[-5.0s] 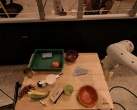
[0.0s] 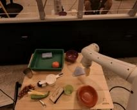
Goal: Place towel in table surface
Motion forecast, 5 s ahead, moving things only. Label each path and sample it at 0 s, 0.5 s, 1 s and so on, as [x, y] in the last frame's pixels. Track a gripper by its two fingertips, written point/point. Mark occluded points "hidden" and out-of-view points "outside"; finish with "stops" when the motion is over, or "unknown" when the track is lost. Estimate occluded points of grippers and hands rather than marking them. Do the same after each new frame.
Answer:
robot's right gripper: [87, 76]/[81, 64] [85, 77]/[79, 65] [85, 78]/[79, 67] [85, 78]/[79, 67] [85, 78]/[79, 67] [85, 79]/[79, 68] [86, 79]/[80, 68] [85, 77]/[81, 70] [84, 74]/[83, 73] [85, 74]/[83, 71] [85, 75]/[82, 70]

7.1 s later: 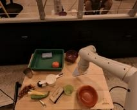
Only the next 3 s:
robot's right gripper: [81, 76]/[78, 73] [85, 76]/[77, 68] [85, 77]/[77, 67] [85, 77]/[77, 68] [84, 77]/[79, 71] [82, 73]/[81, 72] [83, 72]/[82, 71]

